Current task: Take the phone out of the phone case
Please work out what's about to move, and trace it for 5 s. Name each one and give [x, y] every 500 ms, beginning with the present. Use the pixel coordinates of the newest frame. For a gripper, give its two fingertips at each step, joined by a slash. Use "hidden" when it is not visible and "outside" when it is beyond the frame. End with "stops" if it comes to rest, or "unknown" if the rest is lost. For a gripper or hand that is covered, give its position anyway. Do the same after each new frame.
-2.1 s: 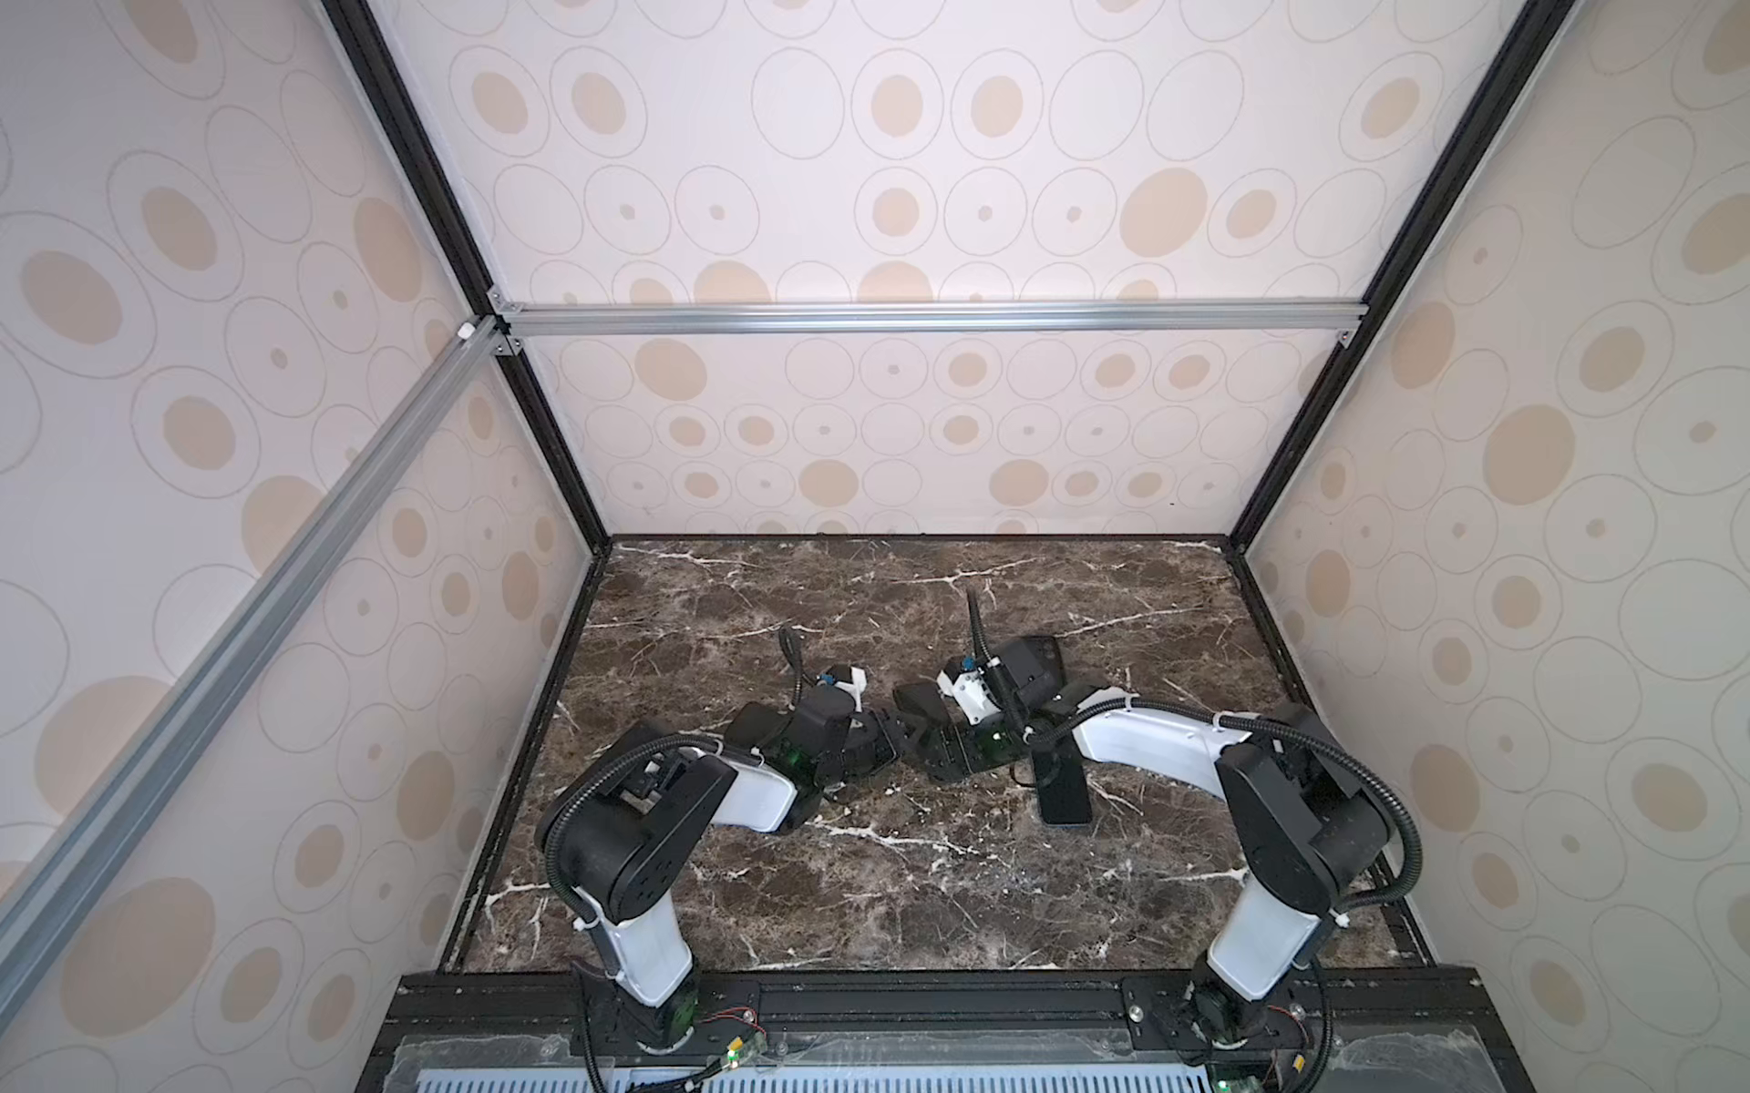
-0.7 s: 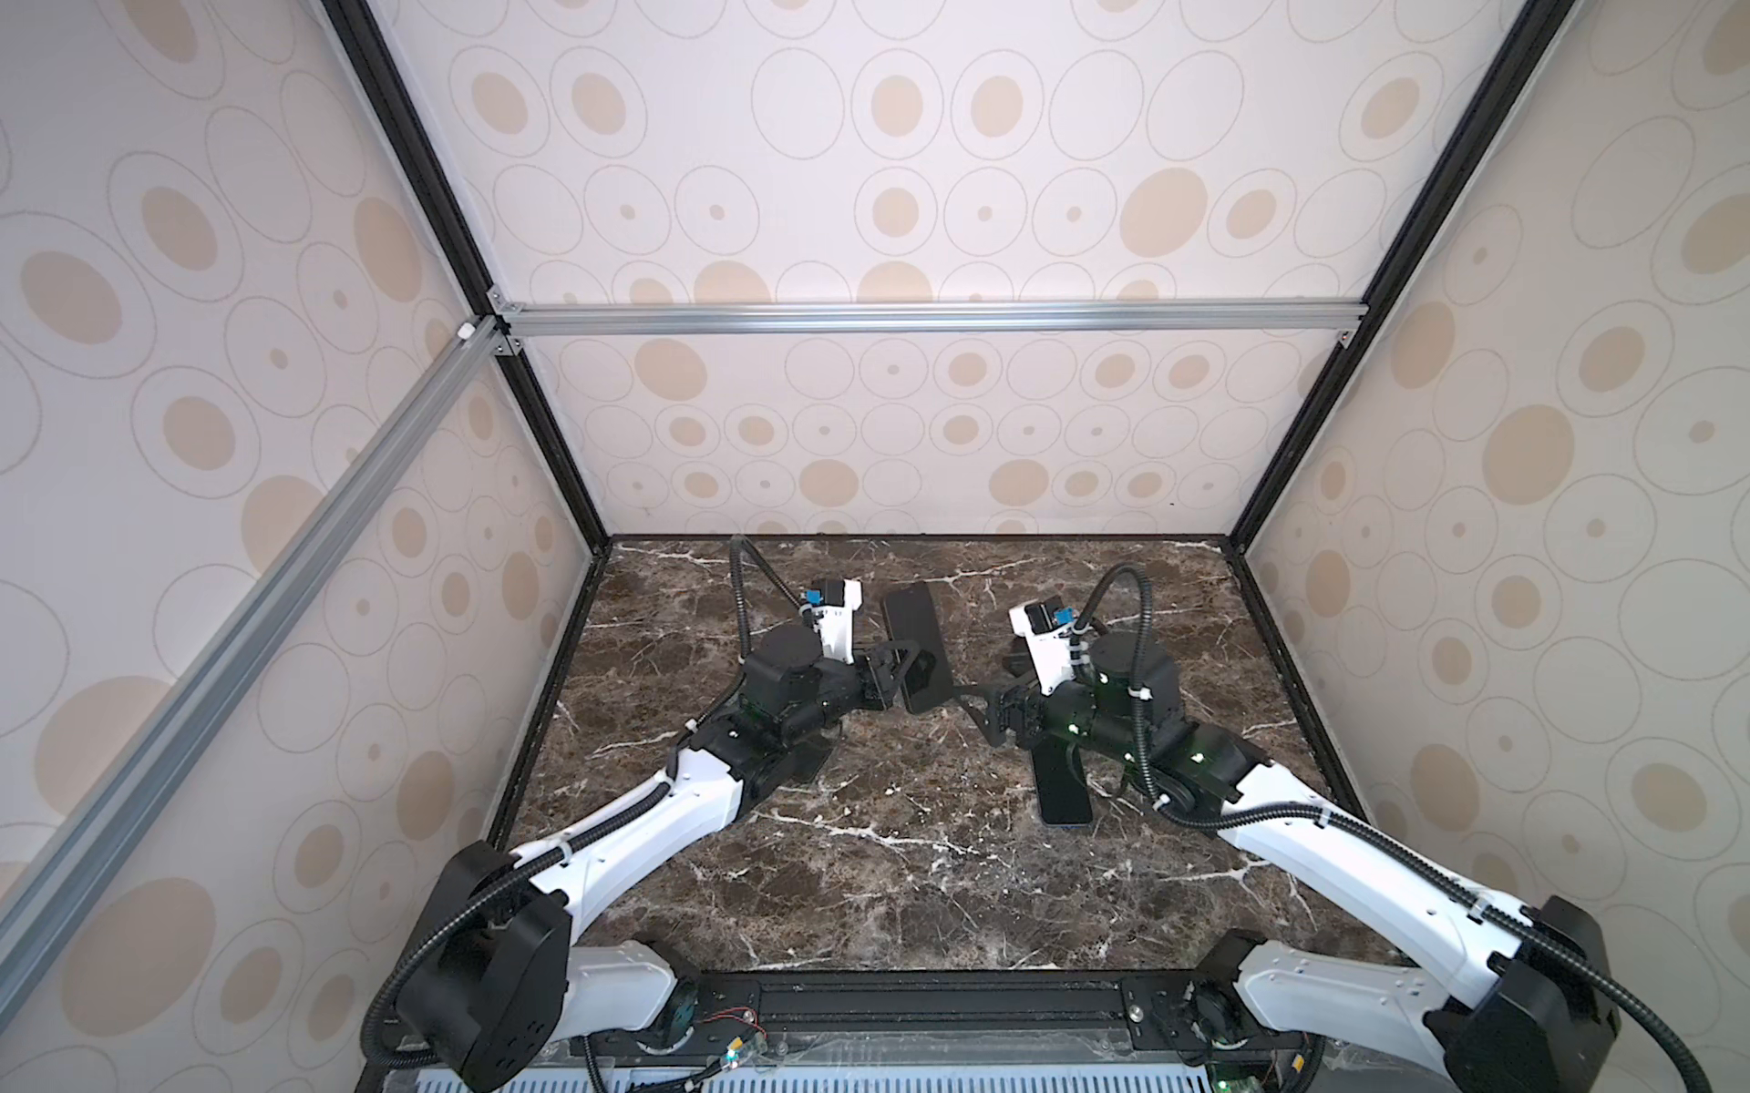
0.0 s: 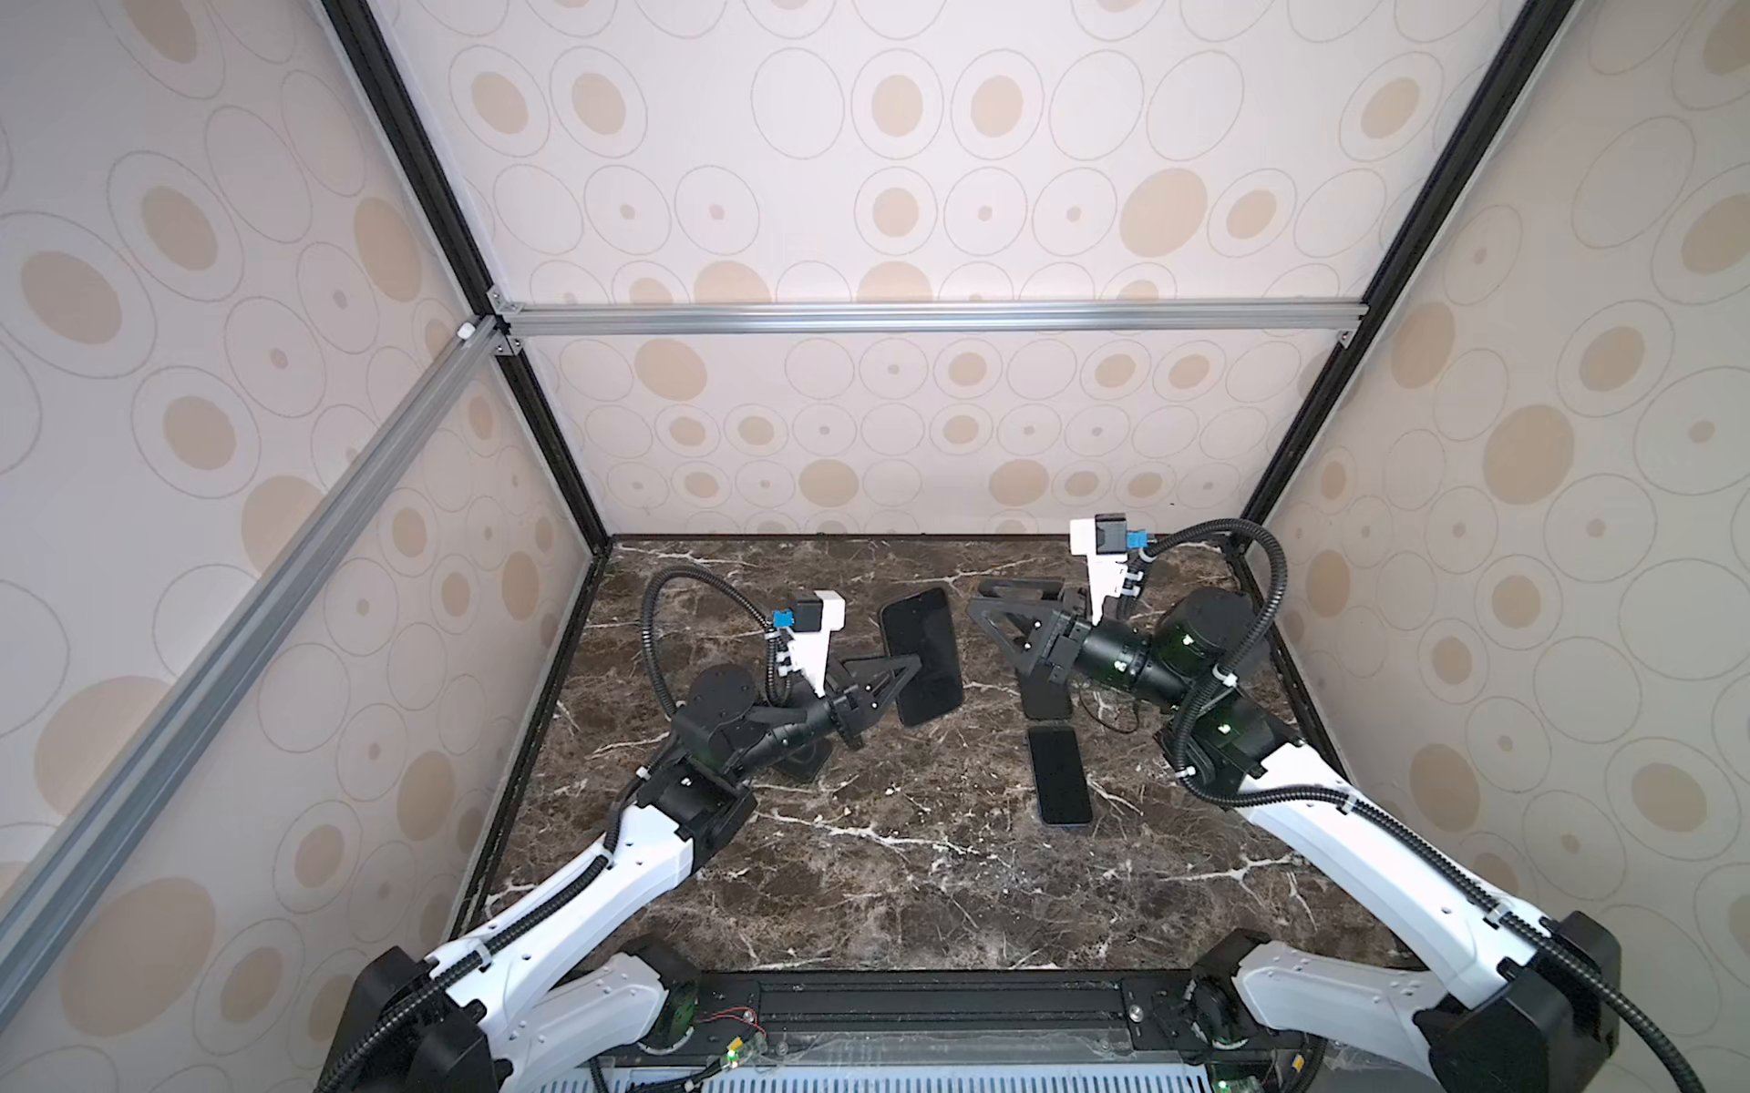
phone in black case: [922, 656] [928, 674] [930, 684] [932, 685] [932, 686] [932, 686] [934, 688] stops
robot's left gripper: [916, 665]/[918, 667] [917, 689]/[919, 694] [920, 695]/[921, 701] [921, 696]/[922, 702] [922, 698]/[923, 703] [923, 699]/[924, 704] [924, 701]/[924, 707] [923, 697]/[924, 703] [924, 701]/[924, 707] stops
robot's right gripper: [975, 604]/[984, 586] [965, 592]/[959, 573] [941, 605]/[935, 593] [939, 599]/[934, 592] [938, 600]/[933, 593] [931, 608]/[925, 598] [930, 607]/[927, 602] [935, 609]/[926, 597] [934, 605]/[931, 601] stops

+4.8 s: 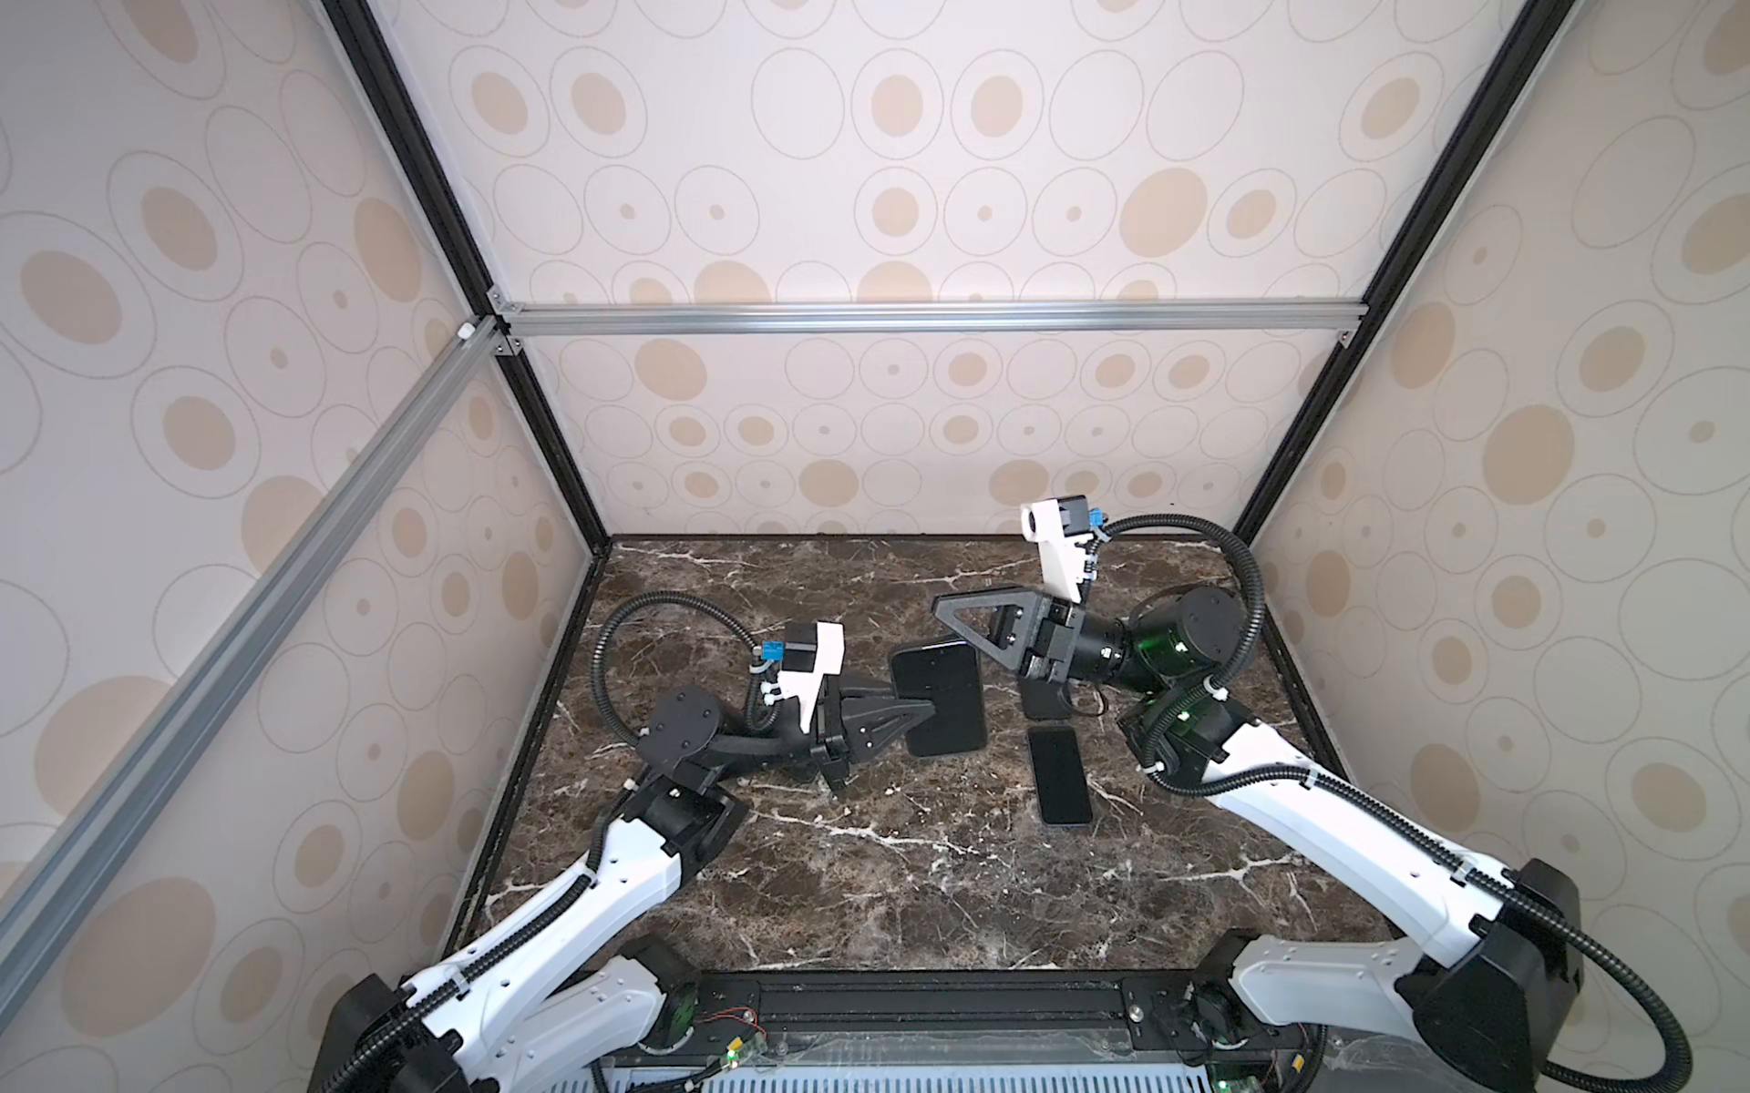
phone in black case: [938, 700] [938, 700] [938, 702] [938, 702] [938, 700] [938, 698] [938, 695] [939, 699] [938, 697] [920, 637] [886, 602]
robot's left gripper: [927, 710]/[927, 716] [928, 714]/[928, 721] [928, 718]/[928, 725] [929, 720]/[929, 726] [930, 718]/[930, 724] [930, 716]/[931, 721] [931, 712]/[931, 717] [933, 719]/[934, 725] [928, 724]/[928, 732] [910, 650]/[912, 656] [880, 615]/[882, 617]
robot's right gripper: [940, 613]/[936, 611] [937, 617]/[934, 616] [934, 619]/[931, 619] [935, 614]/[932, 615] [934, 610]/[932, 611] [932, 607]/[929, 608] [925, 603]/[923, 604] [926, 607]/[925, 609] [905, 651]/[905, 651] [1007, 601]/[1014, 602] [995, 597]/[1000, 591]

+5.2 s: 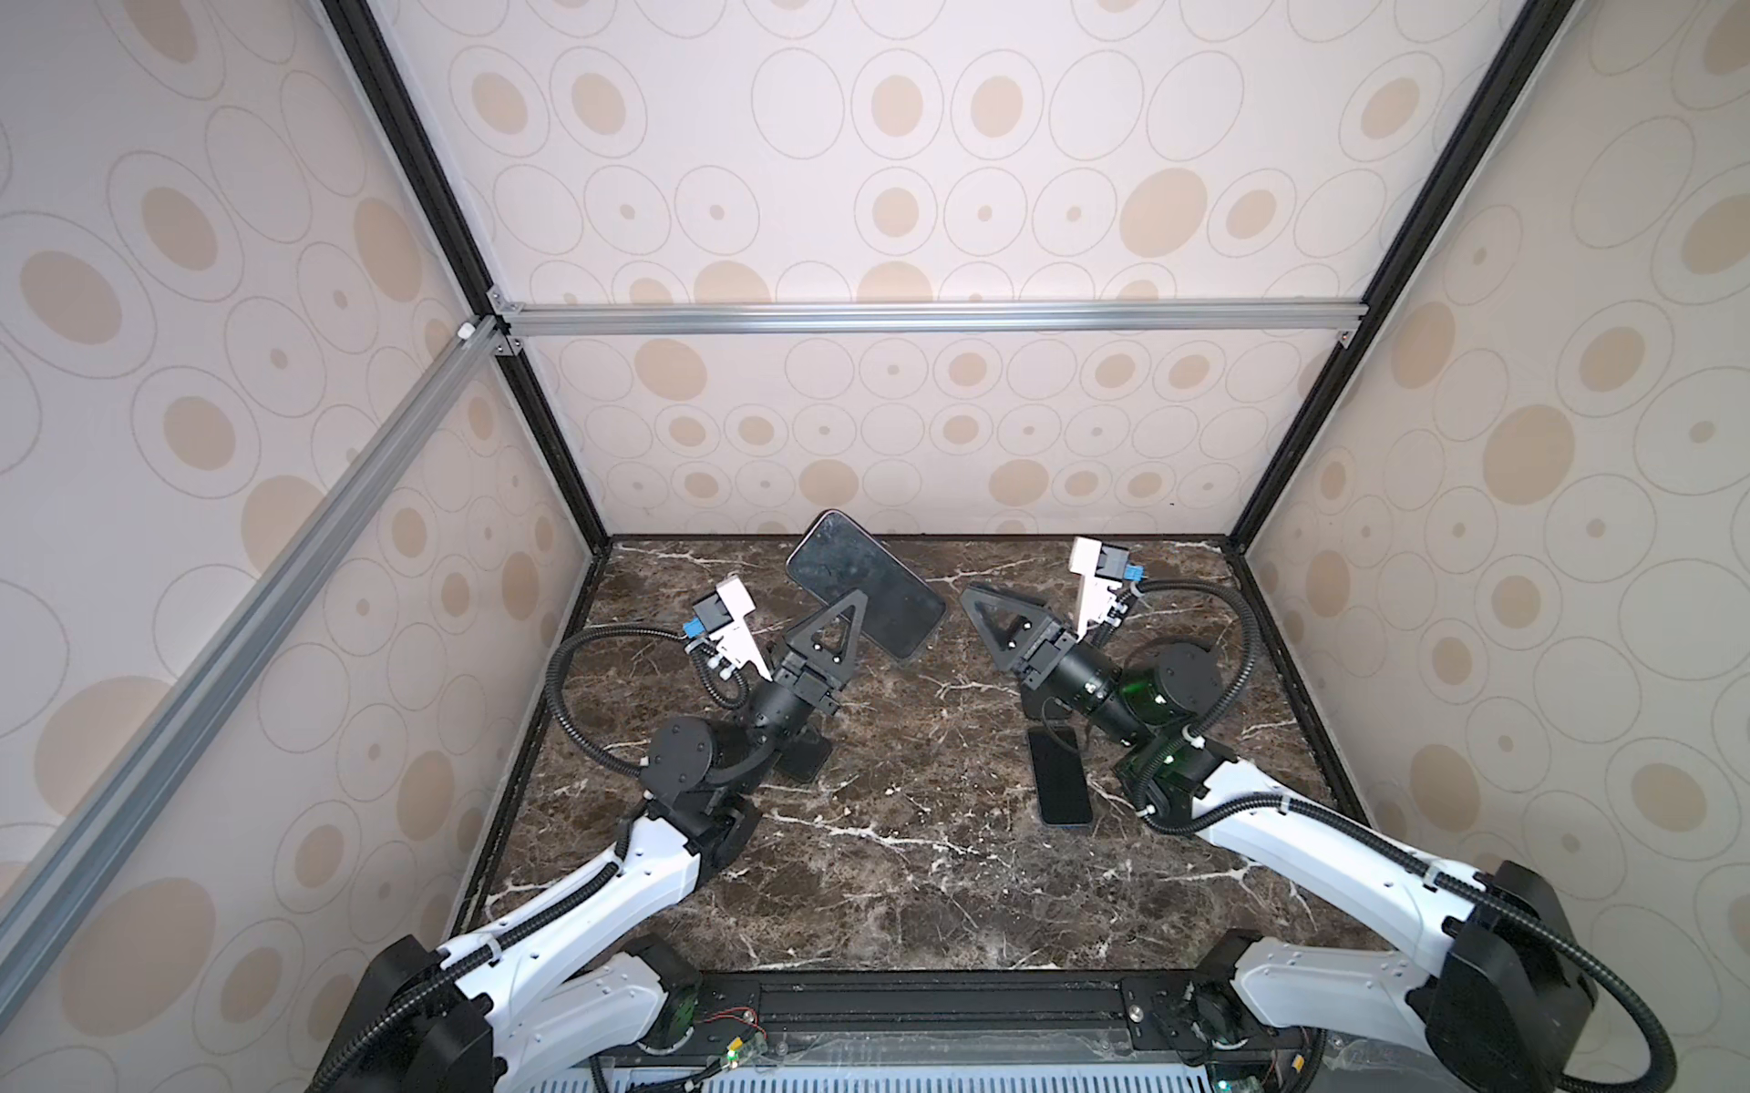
phone in black case: [867, 585] [859, 579] [859, 579] [883, 574] [917, 571] [932, 575] [940, 579] [936, 577] [922, 592] stops
robot's left gripper: [863, 601]/[863, 602] [854, 595]/[854, 597] [850, 594]/[850, 595] [848, 597]/[850, 603] [862, 592]/[865, 603] [873, 593]/[880, 610] stops
robot's right gripper: [968, 595]/[971, 586] [914, 610]/[910, 601] [910, 607]/[909, 605] [952, 590]/[951, 589] [966, 604]/[966, 603] [1002, 597]/[1001, 595] [996, 607]/[995, 604] [1008, 603]/[1007, 600] [977, 614]/[976, 612] [980, 614]/[976, 607] [996, 581]/[987, 570]

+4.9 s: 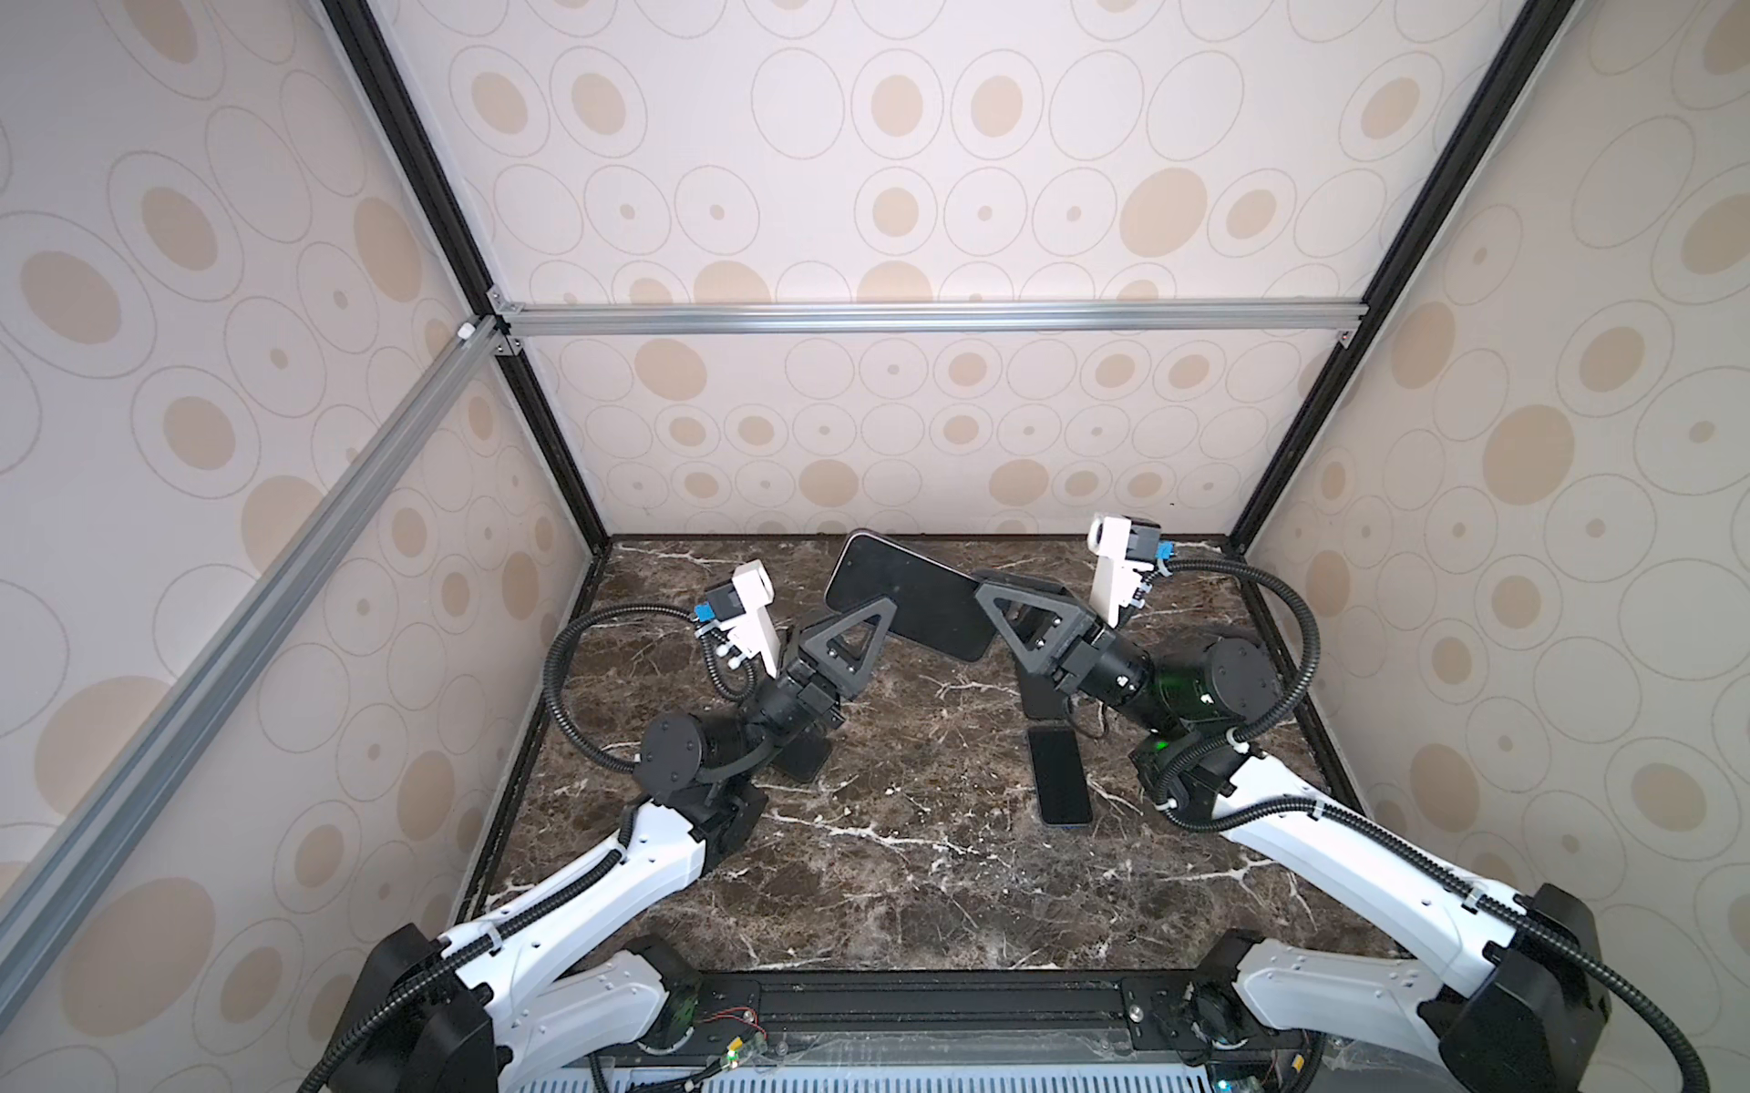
robot's left gripper: [889, 611]/[889, 614] [888, 617]/[888, 620] [883, 628]/[883, 632] [881, 630]/[880, 634] [877, 631]/[876, 635] [870, 641]/[869, 647] [871, 644]/[870, 651] [877, 642]/[875, 648] [879, 642]/[877, 648] [882, 646]/[881, 652] [897, 636]/[896, 643]

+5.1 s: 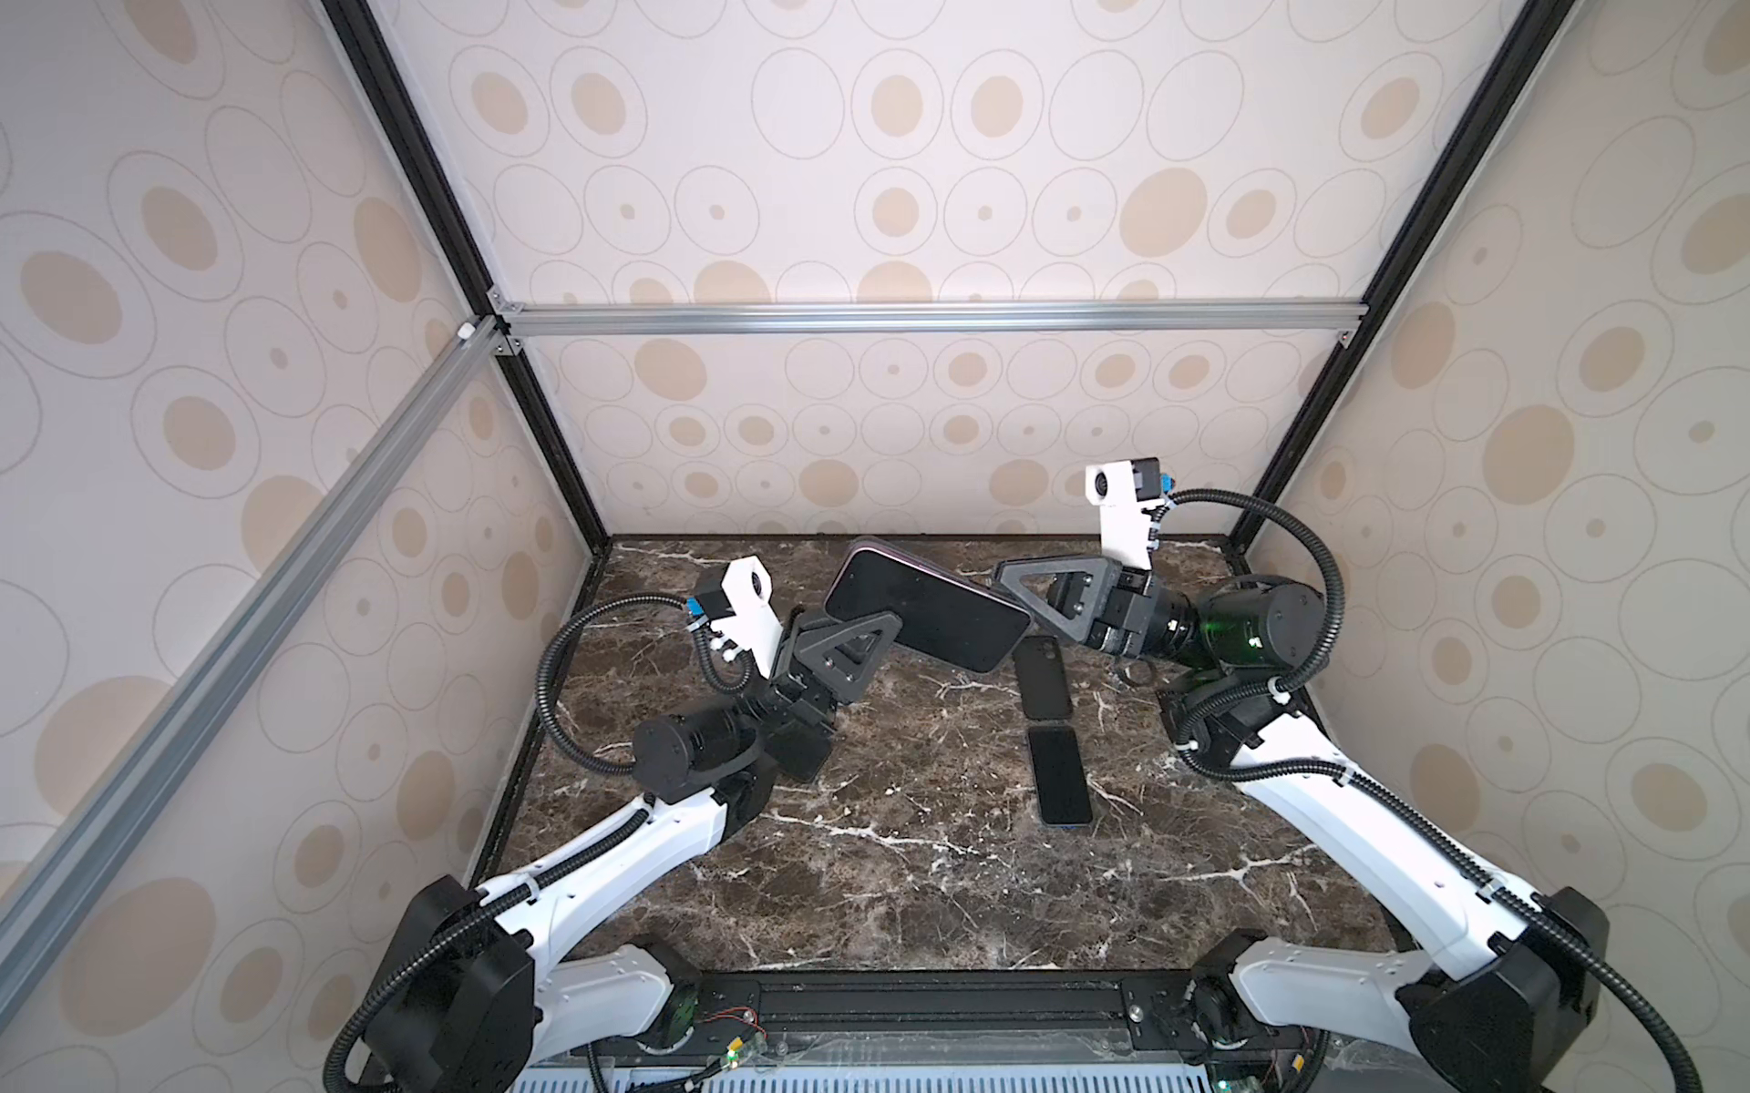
phone in black case: [930, 607] [953, 661] [961, 678] [955, 672] [958, 672] [971, 659] stops
robot's left gripper: [899, 637]/[898, 643] [925, 695]/[922, 702] [916, 701]/[915, 709] [927, 674]/[927, 681] [928, 684]/[928, 692] [937, 666]/[937, 673] stops
robot's right gripper: [997, 577]/[994, 576] [954, 575]/[954, 575] [1043, 591]/[1047, 582] [1052, 642]/[1054, 627] [1036, 699]/[1036, 661] [1010, 687]/[1011, 651] [1000, 685]/[1001, 652] [1002, 680]/[1005, 647] [1001, 682]/[1003, 650] [996, 680]/[998, 649] [987, 669]/[991, 639]

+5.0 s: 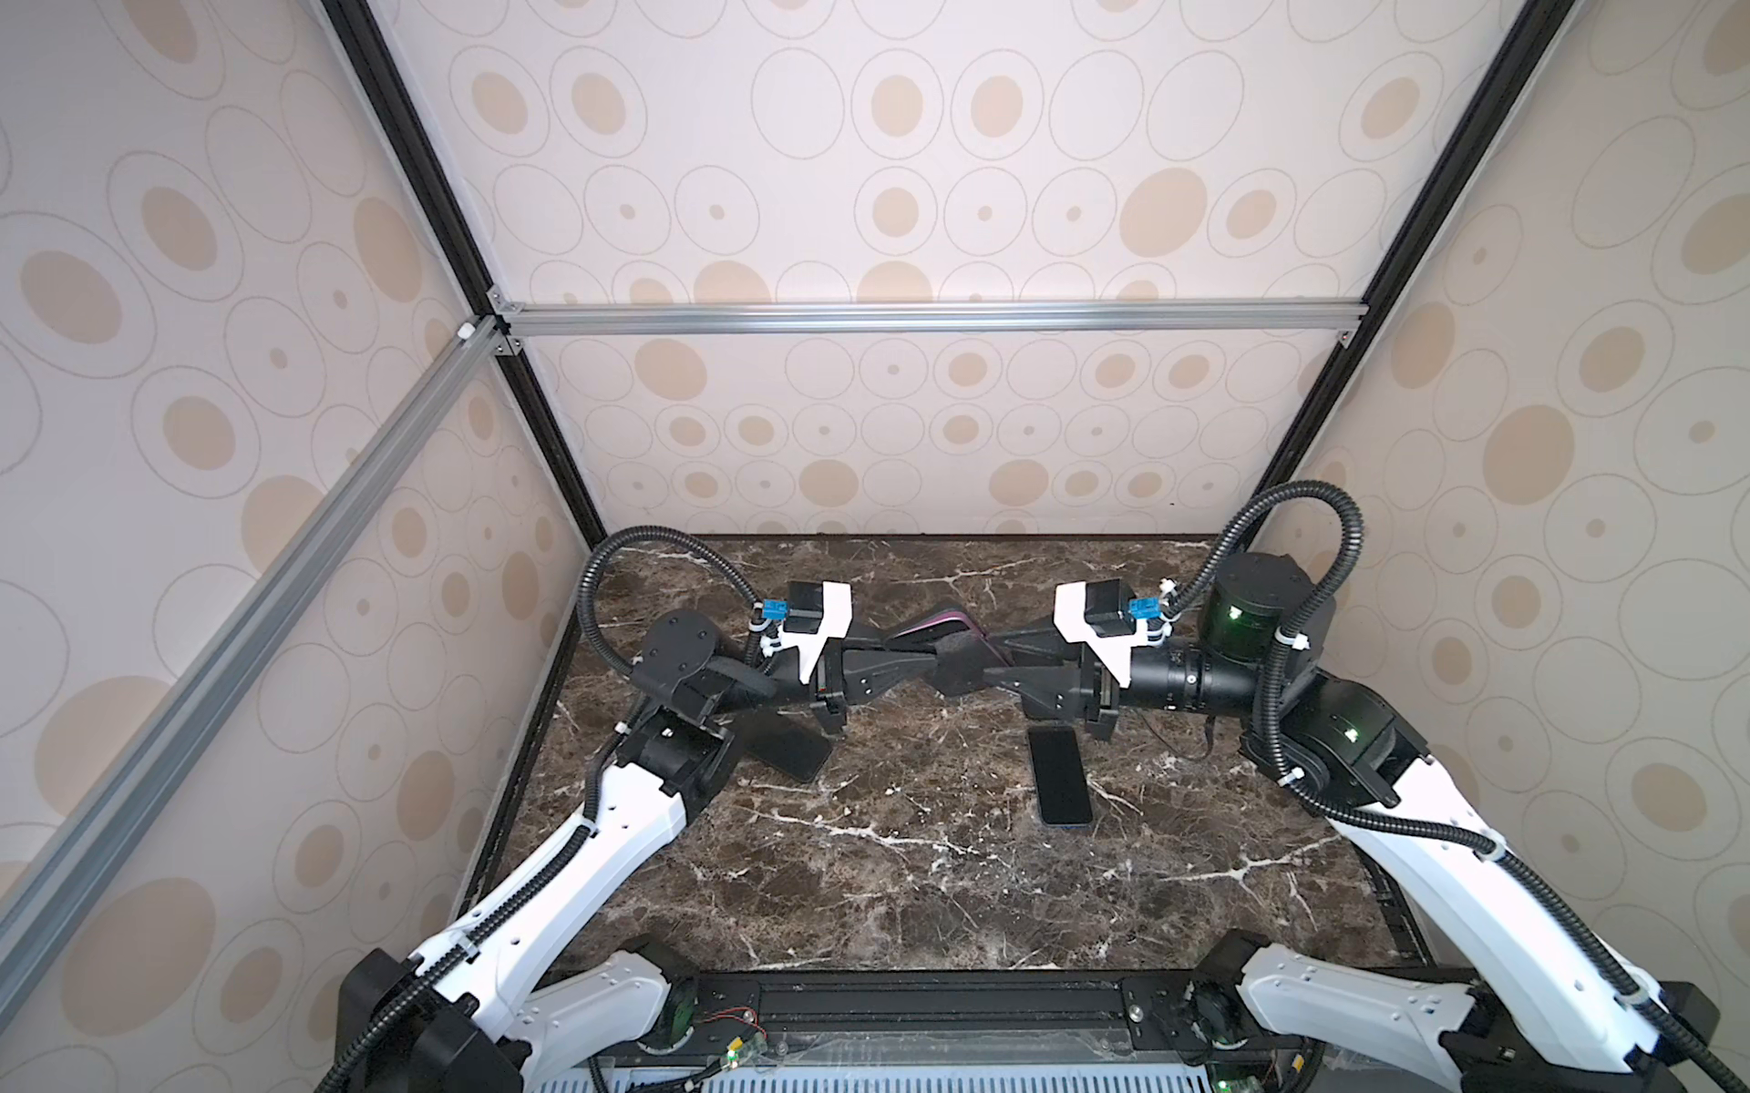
phone in black case: [960, 653] [954, 655] [954, 664] [951, 675] [946, 686] [941, 683] [943, 704] [935, 719] [946, 738] [968, 741] [968, 738]
robot's left gripper: [931, 668]/[931, 674] [930, 666]/[930, 672] [929, 672]/[930, 679] [928, 682]/[928, 689] [925, 686]/[925, 693] [921, 678]/[922, 684] [932, 687]/[933, 690] [940, 680]/[944, 691] [931, 677]/[943, 693] [911, 692]/[934, 705] [926, 728]/[959, 748]
robot's right gripper: [987, 669]/[991, 639] [979, 660]/[984, 633] [976, 670]/[978, 648] [973, 690]/[973, 668] [971, 701]/[970, 682] [966, 680]/[965, 675] [961, 688]/[962, 686] [956, 711]/[956, 710] [962, 722]/[962, 721] [982, 733]/[983, 733] [982, 729]/[984, 731]

